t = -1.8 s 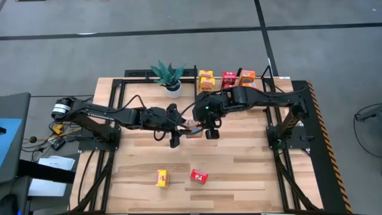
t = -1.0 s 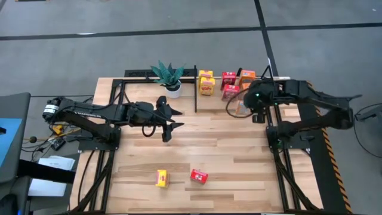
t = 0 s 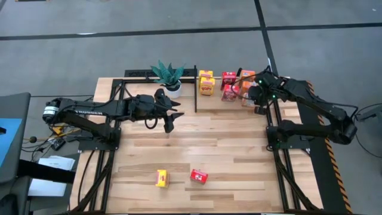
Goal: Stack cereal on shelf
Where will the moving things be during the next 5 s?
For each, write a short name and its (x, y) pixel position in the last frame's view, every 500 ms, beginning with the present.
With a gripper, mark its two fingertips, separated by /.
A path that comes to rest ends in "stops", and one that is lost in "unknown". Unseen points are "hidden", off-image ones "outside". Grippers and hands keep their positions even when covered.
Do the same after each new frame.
robot's right gripper: (252, 100)/(253, 95) (251, 99)/(252, 93) (253, 102)/(254, 93) (257, 101)/(259, 92) (257, 102)/(260, 93) (255, 101)/(258, 90) (255, 93)/(262, 82) (264, 95)/(265, 94) (266, 95)/(266, 95) (265, 94)/(265, 94) (260, 93)/(261, 93)

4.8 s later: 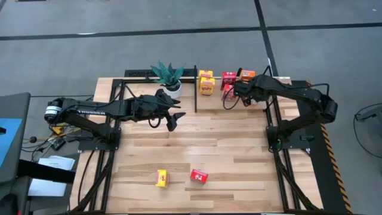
robot's left gripper: (181, 102)/(186, 112) (180, 102)/(185, 113) (181, 109)/(183, 121) (173, 110)/(174, 124) (170, 124)/(170, 138) (163, 139)/(161, 154) (161, 139)/(160, 155) stops
robot's right gripper: (262, 94)/(263, 94) (259, 92)/(261, 92) (243, 98)/(245, 96) (215, 148)/(217, 136) (206, 176)/(209, 164) (201, 183)/(204, 170) (199, 184)/(202, 171) (199, 181)/(203, 168) stops

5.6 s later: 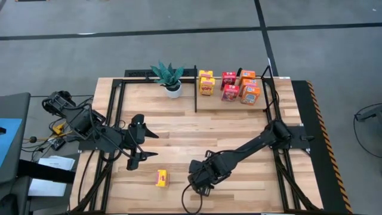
red cereal box: hidden hidden (227, 115) (229, 107) (230, 100) (230, 100) (230, 99) (230, 99) (231, 99) (231, 99) hidden
robot's left gripper: (159, 138)/(159, 153) (159, 136)/(158, 152) (159, 127)/(160, 143) (160, 112)/(165, 126) (161, 104)/(166, 118) (161, 100)/(166, 113) (161, 99)/(166, 113) (161, 101)/(166, 114) (161, 102)/(166, 115) (157, 134)/(158, 147) (140, 173)/(145, 185)
robot's right gripper: (201, 178)/(203, 171) (212, 149)/(212, 142) (227, 121)/(227, 114) (232, 107)/(232, 101) (231, 104)/(231, 99) (231, 99)/(231, 93) (231, 101)/(231, 93) (233, 102)/(233, 93) (236, 99)/(236, 90) (234, 91)/(236, 81) (219, 110)/(219, 99)

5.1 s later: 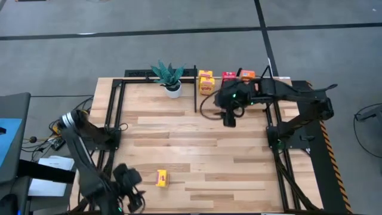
yellow cereal box: (162, 178) (164, 176) (171, 170) (189, 160) (208, 153) (210, 153) hidden hidden hidden hidden hidden
robot's left gripper: (140, 180)/(146, 191) (153, 182)/(160, 192) (168, 178)/(173, 188) (187, 163)/(192, 174) (205, 158)/(208, 169) (186, 164)/(185, 177) (167, 157)/(173, 170) (165, 158)/(172, 169) (164, 156)/(172, 167) (164, 154)/(171, 165) (163, 153)/(170, 164)
robot's right gripper: (215, 114)/(215, 102) (210, 125)/(211, 114) (208, 141)/(206, 129) (208, 150)/(207, 138) (217, 152)/(220, 141) (219, 157)/(223, 146) (222, 159)/(214, 148) (220, 153)/(207, 145) (218, 155)/(204, 151) stops

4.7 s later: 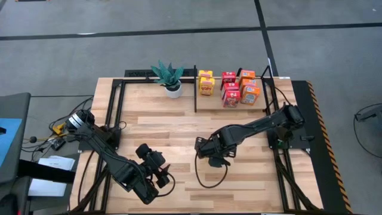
yellow cereal box: hidden hidden hidden hidden (208, 104) (210, 102) (211, 100) (211, 98) stops
robot's left gripper: (163, 153)/(171, 164) (163, 153)/(170, 163) (163, 153)/(171, 163) (163, 152)/(171, 163) (163, 152)/(171, 162) (165, 147)/(174, 157) (166, 144)/(175, 154) stops
robot's right gripper: (217, 153)/(205, 149) (217, 154)/(205, 151) (216, 154)/(205, 151) (216, 151)/(210, 149) (218, 119)/(214, 114) (215, 97)/(214, 92) (213, 99)/(212, 94) (212, 98)/(211, 92) (211, 99)/(209, 89) (209, 93)/(208, 83) (219, 95)/(219, 94)

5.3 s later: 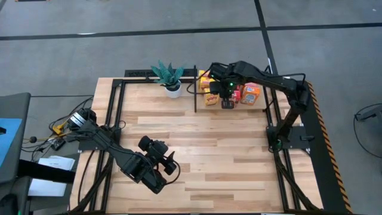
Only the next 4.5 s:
robot's left gripper: (166, 142)/(175, 151) (167, 140)/(176, 149) (167, 140)/(176, 149) (167, 137)/(174, 149) (151, 118)/(160, 127) (138, 117)/(142, 121) (147, 133)/(146, 140) (147, 135)/(147, 144) stops
robot's right gripper: (221, 97)/(221, 97) (220, 95)/(220, 95) (217, 94)/(217, 92) (228, 92)/(228, 90) (254, 94)/(254, 92) (250, 105)/(250, 103) (240, 118)/(239, 117) stops

